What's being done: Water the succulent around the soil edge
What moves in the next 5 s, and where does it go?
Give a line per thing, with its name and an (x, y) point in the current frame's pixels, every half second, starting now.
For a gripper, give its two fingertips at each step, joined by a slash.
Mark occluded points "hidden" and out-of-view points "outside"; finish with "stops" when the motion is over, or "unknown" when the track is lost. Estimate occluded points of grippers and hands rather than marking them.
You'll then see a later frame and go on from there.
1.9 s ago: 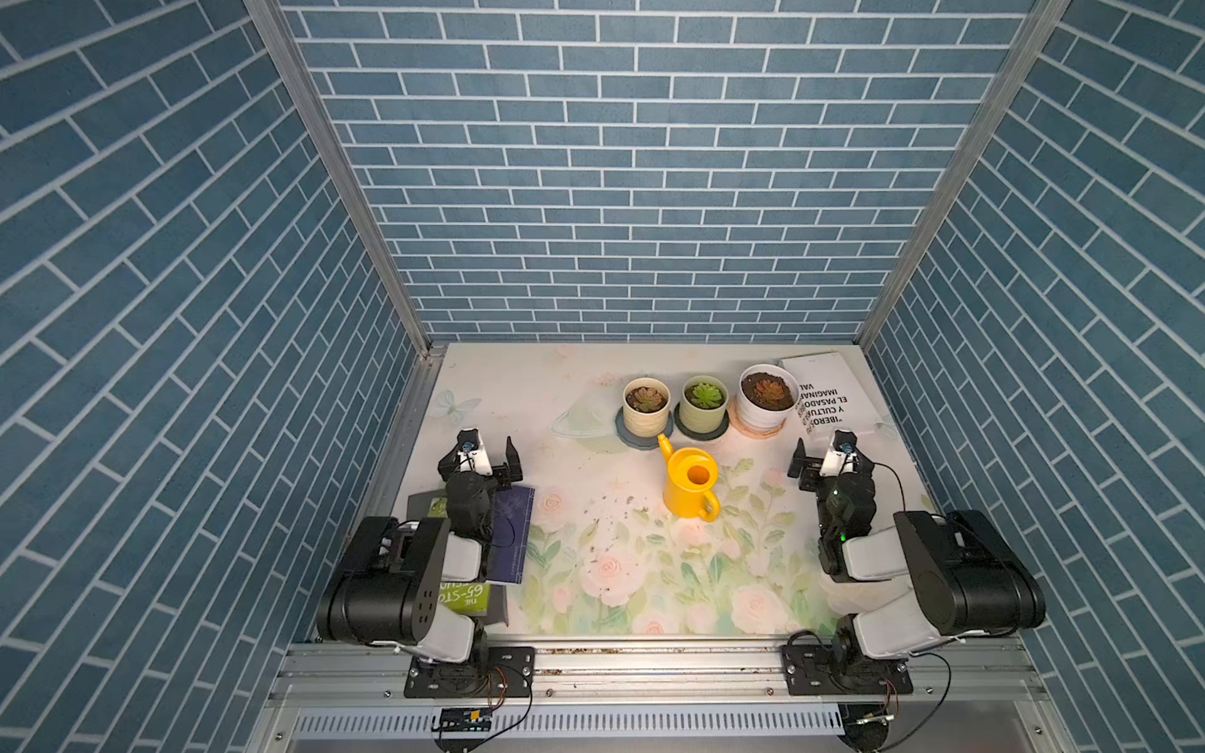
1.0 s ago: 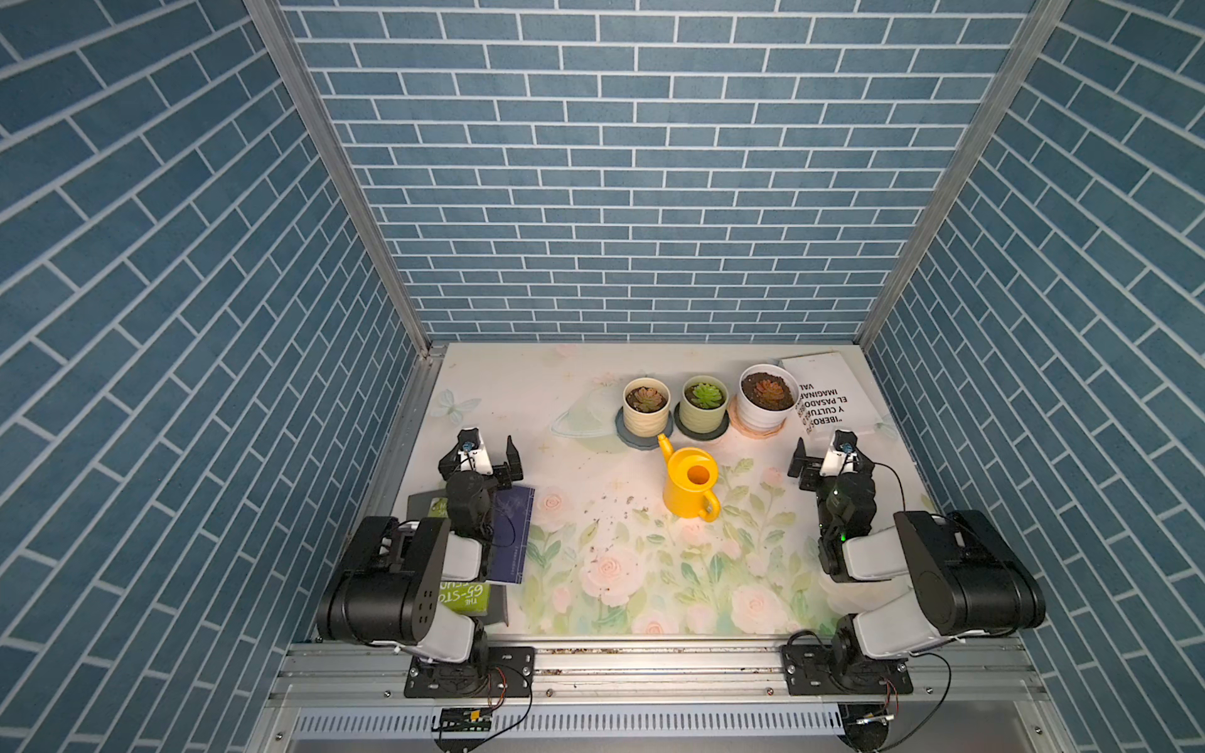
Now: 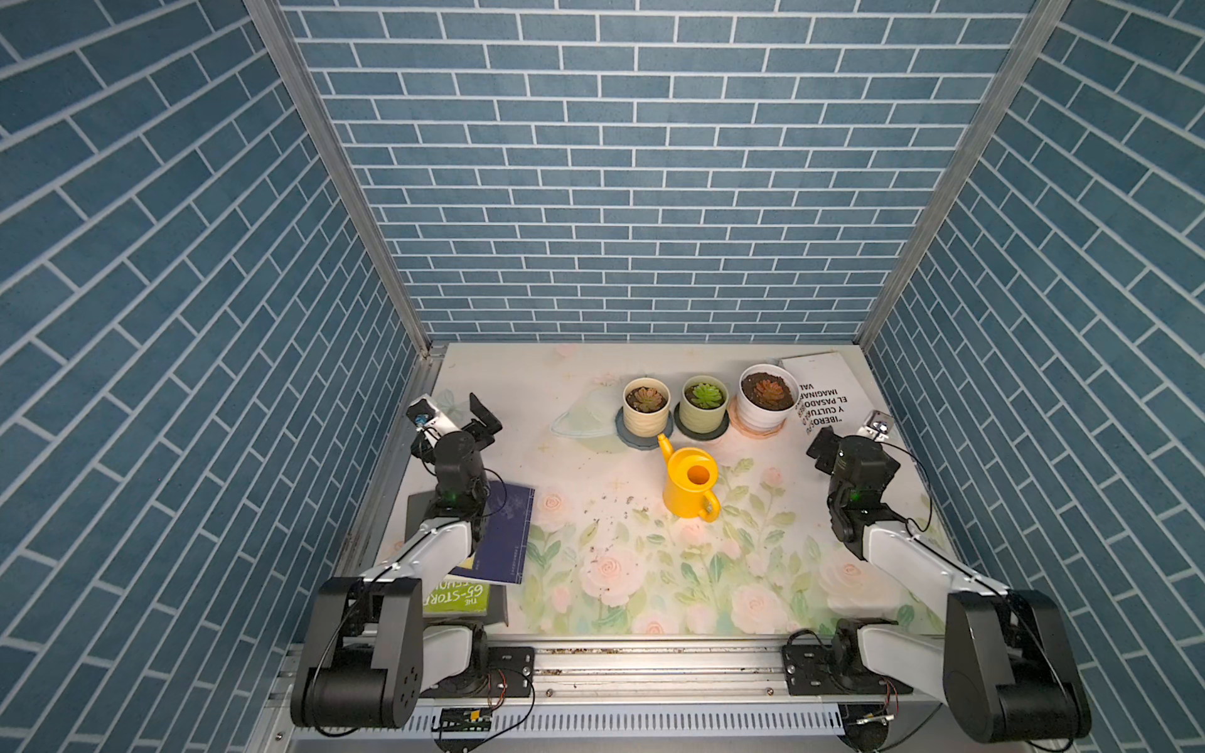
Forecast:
yellow watering can: (691, 482) (691, 482) (691, 482) (691, 482) (691, 482) (691, 481) (691, 477) (686, 475) (676, 472) (669, 469) (667, 461)
left gripper: (429, 399)/(471, 392) (461, 412)/(493, 386) (561, 424)/(561, 388) (572, 433)/(573, 397) (579, 439)/(581, 403) stops
right gripper: (823, 427)/(866, 427) (800, 439)/(836, 452) (736, 474)/(753, 510) (717, 501)/(740, 507) (705, 514)/(730, 502) (702, 506)/(724, 497) (701, 505)/(717, 497) (697, 497)/(710, 491) (688, 488)/(700, 482) (682, 482)/(694, 476) (679, 474)/(690, 468)

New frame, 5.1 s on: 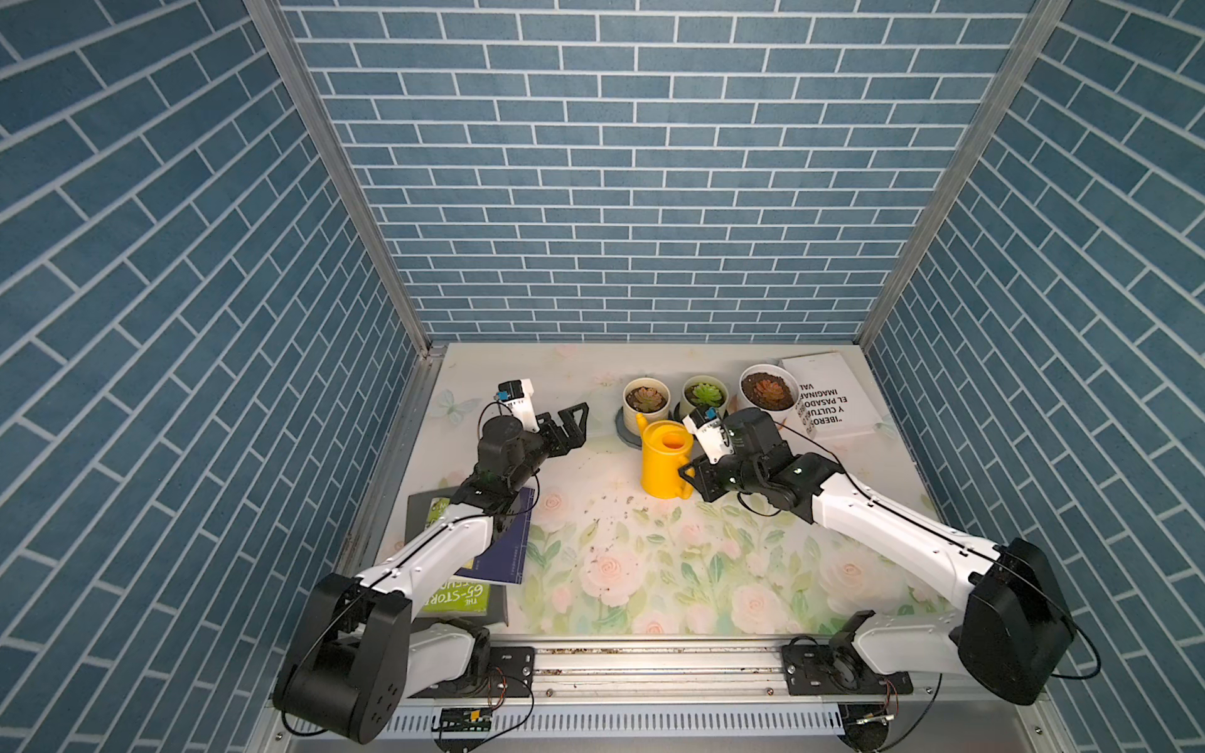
yellow watering can: (666, 457) (678, 456) (693, 449) (693, 440) (673, 454) (659, 455) (682, 453) (707, 454) (712, 451) (717, 448) (725, 459)
right gripper: (678, 471)/(689, 465) (688, 469)/(700, 464) (702, 462)/(714, 457) (703, 453)/(714, 447) (684, 465)/(696, 459) (671, 465)/(682, 459) (693, 464)/(704, 458) (717, 464)/(727, 459) (723, 459)/(733, 454) (728, 454)/(737, 449) (737, 467)/(746, 461)

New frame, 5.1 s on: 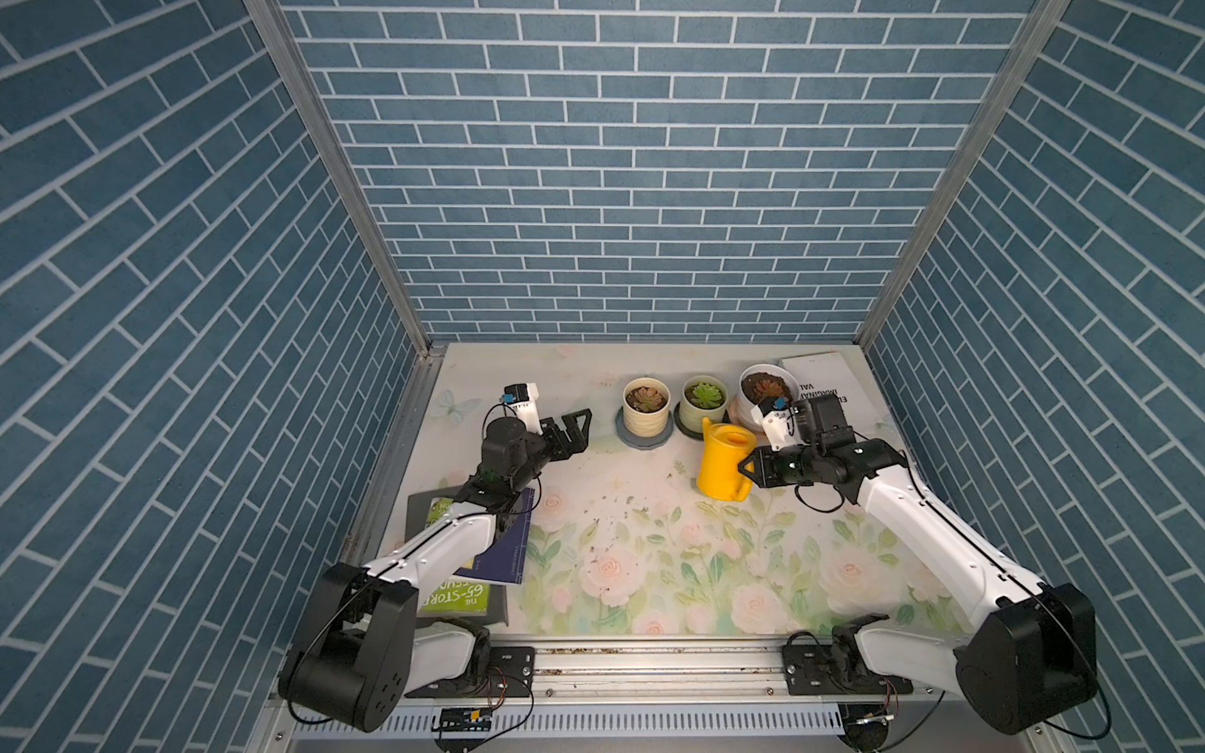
yellow watering can: (727, 461) (740, 457) (746, 448) (742, 437) (744, 437) (755, 457) (768, 456) (781, 454) (772, 456) (728, 451) (692, 472)
right gripper: (738, 469)/(747, 463) (751, 465)/(761, 459) (755, 456)/(764, 450) (753, 444)/(763, 439) (755, 446)/(764, 441) (766, 467)/(776, 461) (778, 465)/(788, 460) (790, 463)/(800, 458) (782, 466)/(792, 460) (739, 459)/(749, 453) (703, 483)/(714, 477)

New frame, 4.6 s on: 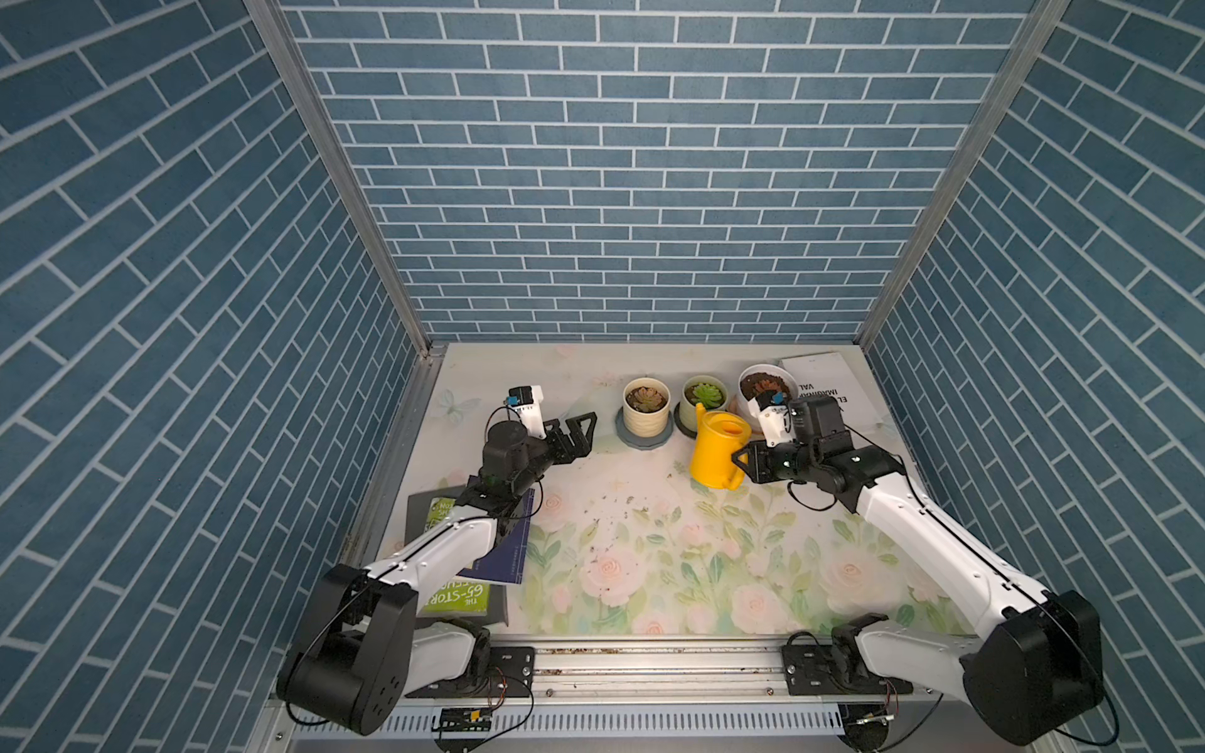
yellow watering can: (719, 450) (685, 478) (660, 484) (657, 484) (659, 485) (648, 479) (635, 471) (618, 459) stops
left gripper: (589, 448)/(597, 412) (591, 450)/(598, 414) (587, 448)/(593, 413) (584, 447)/(588, 409) (584, 448)/(587, 410) (591, 466)/(596, 429) (601, 489)/(606, 452) (601, 501)/(606, 465) (602, 502)/(616, 483) (595, 496)/(630, 491) (584, 490)/(636, 488)
right gripper: (730, 457)/(740, 452) (696, 489)/(707, 483) (673, 498)/(685, 492) (671, 502)/(685, 495) (674, 506)/(687, 497) (662, 500)/(676, 491) (648, 491)/(661, 484) (621, 483)/(648, 473) (621, 489)/(656, 474) (651, 492)/(681, 477) (681, 490)/(707, 475)

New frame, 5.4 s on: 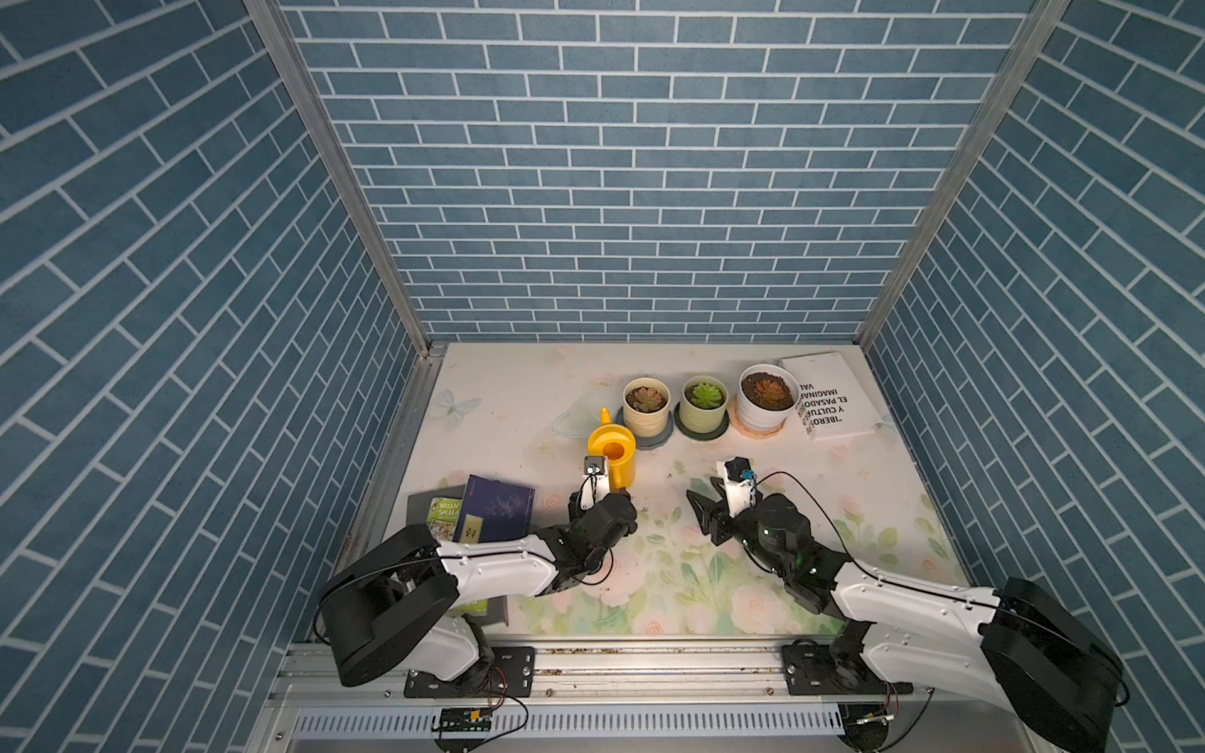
left gripper: (576, 491)/(629, 491) (559, 489)/(612, 486) (563, 493)/(616, 489) (580, 489)/(608, 489) (589, 486)/(602, 488) (591, 483)/(603, 485) (595, 479)/(606, 481) (597, 481)/(608, 483) (593, 495)/(604, 497) (579, 507)/(605, 510) (564, 511)/(612, 513)

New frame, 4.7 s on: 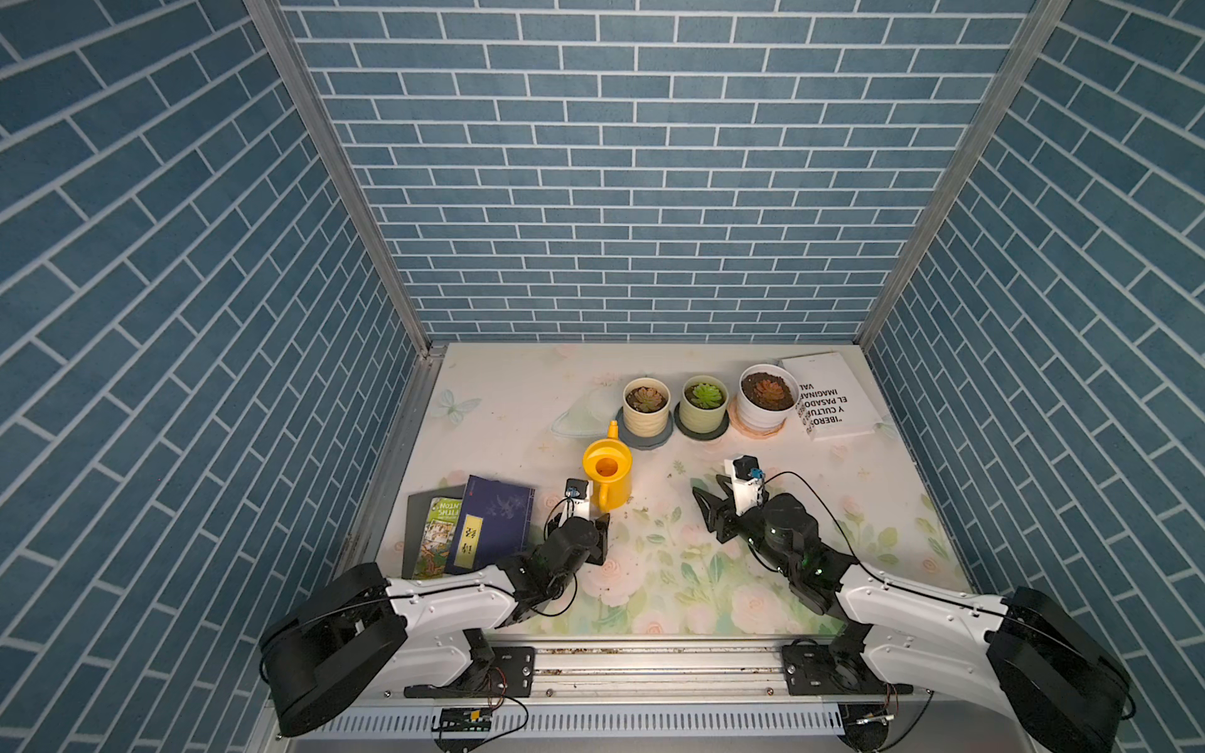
yellow watering can: (606, 473) (606, 473) (606, 473) (605, 472) (604, 471) (612, 465) (635, 459) (663, 467) (682, 463) (702, 458) (727, 448)
left gripper: (572, 508)/(608, 512) (559, 512)/(614, 514) (565, 503)/(618, 501) (577, 502)/(613, 502) (589, 501)/(608, 503) (595, 497)/(610, 499) (619, 488)/(631, 491) (648, 486)/(659, 489) (667, 481)/(678, 485) (685, 475)/(697, 481) (708, 465)/(719, 471)
right gripper: (693, 488)/(717, 474) (693, 488)/(717, 474) (693, 488)/(717, 474) (693, 489)/(717, 475) (693, 489)/(717, 476) (695, 488)/(719, 474) (702, 484)/(729, 474) (723, 486)/(749, 478) (738, 485)/(765, 481) (752, 484)/(780, 483) (776, 484)/(806, 489)

